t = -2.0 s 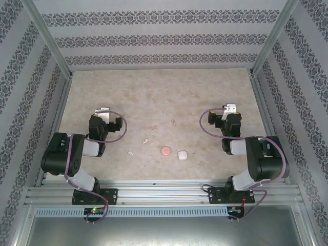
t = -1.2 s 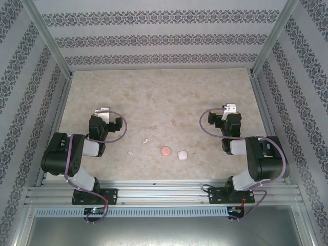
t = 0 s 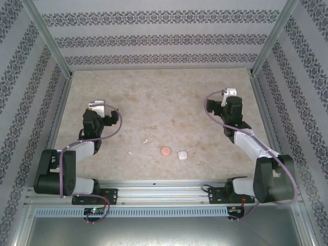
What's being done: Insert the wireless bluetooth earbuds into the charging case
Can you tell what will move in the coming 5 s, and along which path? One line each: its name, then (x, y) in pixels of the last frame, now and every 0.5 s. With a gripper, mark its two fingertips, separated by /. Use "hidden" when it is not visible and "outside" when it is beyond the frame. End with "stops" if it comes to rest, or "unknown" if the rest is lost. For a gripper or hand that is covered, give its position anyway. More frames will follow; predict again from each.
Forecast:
white charging case: (182, 155) (182, 155) (182, 155) (182, 155) (182, 155) (182, 155) (182, 155) (183, 154) (180, 153) (169, 132) (167, 126)
robot's left gripper: (96, 108)/(114, 109) (125, 111)/(138, 114) (137, 125)/(150, 134) (147, 124)/(156, 138) (161, 136)/(165, 152) (177, 146)/(177, 161) (181, 151)/(181, 164) (181, 150)/(182, 159) (179, 152)/(180, 159) (167, 127)/(170, 133) (167, 127)/(170, 134)
robot's right gripper: (211, 100)/(229, 102) (185, 131)/(199, 130) (178, 149)/(192, 149) (177, 155)/(190, 154) (181, 150)/(195, 151) (200, 147)/(211, 155) (200, 151)/(210, 159) (197, 150)/(207, 158) (193, 147)/(201, 155) (177, 133)/(185, 138) (168, 129)/(175, 132)

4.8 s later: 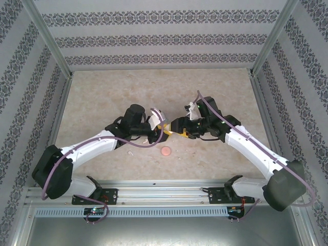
white charging case: (167, 128) (166, 122) (165, 117) (162, 116) (157, 120) (155, 121) (155, 121) (153, 121) (149, 120) (144, 117) (139, 111)
robot's left gripper: (168, 127)/(170, 134) (167, 127)/(170, 134) (158, 117)/(165, 128) (151, 114)/(153, 122) (154, 119)/(155, 123) (155, 119)/(155, 124) (154, 121)/(154, 123) (154, 125)/(154, 127) (150, 122)/(150, 124) (139, 121)/(140, 122) (137, 113)/(138, 114)
robot's right gripper: (169, 129)/(177, 133) (167, 131)/(170, 132) (168, 123)/(171, 123) (165, 116)/(166, 115) (158, 122)/(159, 120) (157, 123)/(158, 122) (157, 123)/(158, 121) (155, 117)/(157, 114) (157, 108)/(164, 108) (150, 121)/(157, 123) (143, 109)/(149, 115)

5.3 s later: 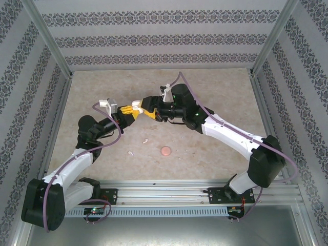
white charging case: (137, 107) (136, 106) (135, 105) (136, 106) (138, 107) (137, 107) (134, 106) (128, 108) (118, 112) (112, 117) (111, 119)
robot's left gripper: (136, 108)/(137, 110) (136, 106)/(137, 107) (137, 105)/(139, 110) (139, 108)/(141, 112) (139, 110)/(140, 113) (139, 110)/(140, 113) (139, 110)/(139, 112) (125, 108)/(126, 109) (114, 114)/(115, 114) (114, 119)/(115, 119) (112, 121)/(114, 121)
robot's right gripper: (139, 106)/(144, 112) (139, 104)/(140, 107) (137, 105)/(139, 107) (138, 107)/(139, 109) (141, 106)/(142, 108) (141, 107)/(142, 109) (140, 107)/(143, 110) (145, 116)/(150, 117) (133, 152)/(138, 150) (129, 154)/(135, 150) (129, 155)/(135, 150)

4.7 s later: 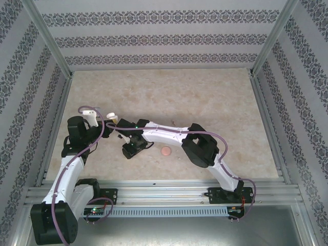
white charging case: (112, 118) (111, 119) (111, 120) (119, 117) (137, 114) (153, 115) (151, 116) stops
robot's left gripper: (113, 121)/(115, 121) (111, 121)/(113, 121) (112, 123)/(114, 123) (118, 119)/(120, 119) (146, 118)/(146, 120) (154, 118)/(155, 120) (153, 119)/(153, 120) (153, 120)/(153, 122) stops
robot's right gripper: (129, 156)/(136, 151) (129, 154)/(134, 150) (131, 153)/(132, 152) (151, 141)/(151, 140) (161, 113)/(161, 112) (155, 113)/(155, 113) (149, 115)/(149, 115) (148, 113)/(148, 113) (148, 114)/(148, 114) (150, 115)/(150, 115) (151, 116)/(151, 116)

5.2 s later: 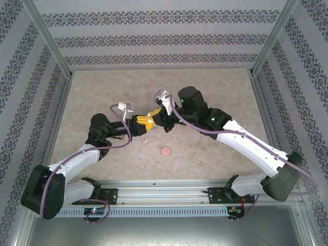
white charging case: (151, 119) (150, 118) (148, 118) (143, 119) (131, 118) (124, 120) (123, 120) (124, 121) (124, 121) (125, 122) (127, 123)
white earbud: (150, 116) (149, 117) (147, 118) (141, 119) (129, 119) (122, 121) (122, 121) (122, 122) (122, 122) (124, 123) (126, 124)
robot's left gripper: (152, 121)/(153, 123) (151, 121)/(152, 123) (151, 120)/(151, 122) (143, 122)/(144, 123) (131, 121)/(132, 123) (123, 123)/(125, 125) (124, 124)/(125, 126) (124, 124)/(126, 126) (124, 124)/(126, 126) (124, 125)/(126, 127) (125, 127)/(127, 128)
robot's right gripper: (151, 116)/(151, 116) (150, 118)/(152, 115) (150, 118)/(153, 115) (153, 113)/(158, 110) (156, 117)/(162, 118) (148, 132)/(152, 133) (144, 139)/(149, 140) (143, 139)/(146, 139) (142, 142)/(147, 142) (141, 141)/(146, 141) (144, 141)/(146, 140)

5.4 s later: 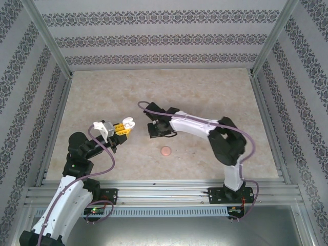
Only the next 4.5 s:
white charging case: (129, 124) (141, 121) (148, 117) (149, 115) stops
white earbud: (127, 125) (140, 122) (146, 117) (147, 116) stops
white earbud: hidden (166, 108) (160, 107) (156, 109) (154, 110) (153, 110) (152, 112) (153, 113) stops
robot's left gripper: (128, 127)/(130, 129) (140, 124)/(141, 126) (147, 120)/(148, 122) (149, 119)/(150, 121) stops
robot's right gripper: (154, 134)/(155, 134) (165, 114)/(166, 114) (161, 108)/(161, 108) (155, 111)/(155, 111) (154, 112)/(154, 112) (153, 112)/(153, 112) (153, 114)/(153, 114) (153, 116)/(154, 115) (152, 116)/(154, 114) (150, 118)/(154, 113)

